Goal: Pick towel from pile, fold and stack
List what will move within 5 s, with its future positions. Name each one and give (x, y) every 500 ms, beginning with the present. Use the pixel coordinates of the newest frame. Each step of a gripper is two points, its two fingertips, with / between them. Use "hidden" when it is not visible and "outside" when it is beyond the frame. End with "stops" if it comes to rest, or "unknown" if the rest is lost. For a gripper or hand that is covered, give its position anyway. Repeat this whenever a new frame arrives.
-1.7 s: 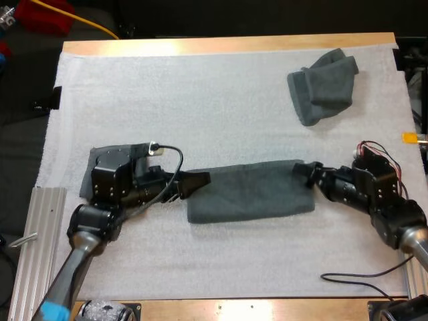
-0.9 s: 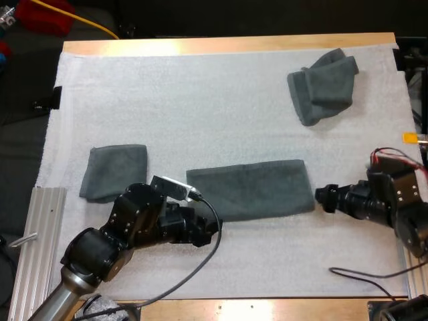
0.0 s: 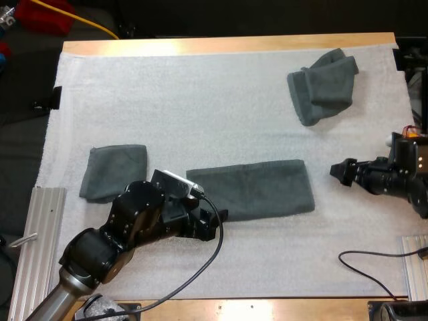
dark gray towel: (249, 191) (249, 191) (249, 191) (249, 191) (253, 192) (263, 194) (283, 193) (291, 193) (278, 195) (269, 197) (269, 197)
robot's left gripper: (205, 206)/(230, 213) (205, 205)/(230, 212) (204, 208)/(229, 215) (204, 208)/(229, 215) (204, 209)/(229, 216) (209, 213)/(232, 221) (214, 220)/(236, 229) (215, 221)/(236, 229) (217, 223)/(237, 232) (216, 225)/(237, 234) (218, 227)/(238, 236)
robot's right gripper: (335, 173)/(365, 170) (323, 181)/(349, 177) (308, 184)/(329, 185) (292, 179)/(313, 182) (273, 188)/(293, 187) (299, 193)/(300, 193) (339, 192)/(341, 192) (325, 187)/(326, 187) (286, 189)/(287, 189) (269, 191)/(270, 191) (262, 191)/(272, 191)

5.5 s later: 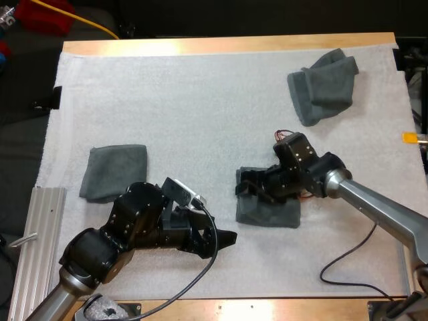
dark gray towel: (268, 197) (268, 197) (268, 197) (268, 197) (268, 197) (268, 197) (268, 197) (269, 197) (267, 193) (265, 188) (262, 183)
robot's left gripper: (218, 227)/(238, 237) (218, 227)/(238, 237) (218, 227)/(238, 237) (216, 222)/(237, 233) (221, 218)/(243, 226) (234, 204)/(258, 208) (238, 208)/(262, 208) (248, 203)/(271, 198) (262, 213)/(283, 202) (267, 210)/(277, 205) (269, 200)/(271, 199)
robot's right gripper: (240, 190)/(260, 189) (224, 204)/(243, 200) (226, 197)/(246, 192) (255, 185)/(280, 178) (275, 197)/(302, 189) (291, 210)/(318, 199) (293, 213)/(320, 201) stops

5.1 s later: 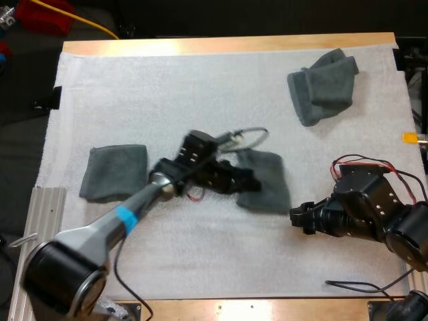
dark gray towel: (261, 182) (213, 169) (164, 156) (130, 152) (121, 160) (118, 170) (117, 174) (116, 174) stops
robot's left gripper: (264, 190)/(266, 189) (224, 152)/(225, 151) (166, 148)/(167, 146) (122, 153)/(124, 151) (121, 160)/(122, 157) (111, 175)/(114, 172) (93, 187)/(113, 170) (103, 176)/(129, 168) (102, 173)/(130, 168) (109, 186)/(135, 181) (95, 144)/(124, 139)
robot's right gripper: (293, 213)/(319, 202) (288, 209)/(315, 198) (285, 206)/(312, 195) (285, 207)/(311, 195) (284, 208)/(309, 196) (284, 208)/(309, 196) (279, 209)/(304, 197) (260, 204)/(279, 189) stops

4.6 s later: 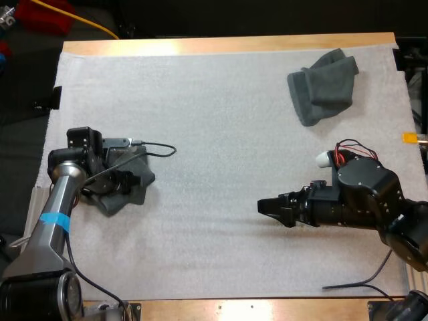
robot's left gripper: (108, 184)/(135, 180) (97, 142)/(126, 137) (101, 137)/(130, 132) (105, 138)/(135, 135) (115, 149)/(145, 150) (97, 158)/(131, 158) (78, 171)/(115, 172) (54, 208)/(97, 214) (59, 267)/(100, 274) (72, 284)/(110, 289) (79, 263)/(115, 266)
robot's right gripper: (260, 204)/(279, 189) (260, 204)/(279, 189) (261, 201)/(281, 185) (286, 170)/(310, 159) (349, 165)/(378, 159) (389, 175)/(425, 167) (390, 180)/(427, 170) (407, 195)/outside (421, 222)/outside (424, 259)/outside (419, 260)/outside

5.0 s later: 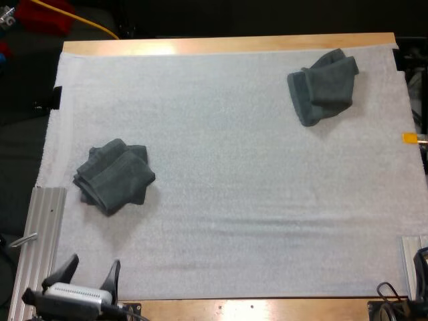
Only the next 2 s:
robot's left gripper: (79, 263)/(115, 266) (87, 231)/(123, 237) (95, 231)/(129, 237) stops
robot's right gripper: (419, 260)/outside (399, 225)/outside (384, 233)/(419, 227) (382, 237)/(417, 231) (382, 237)/(417, 231)

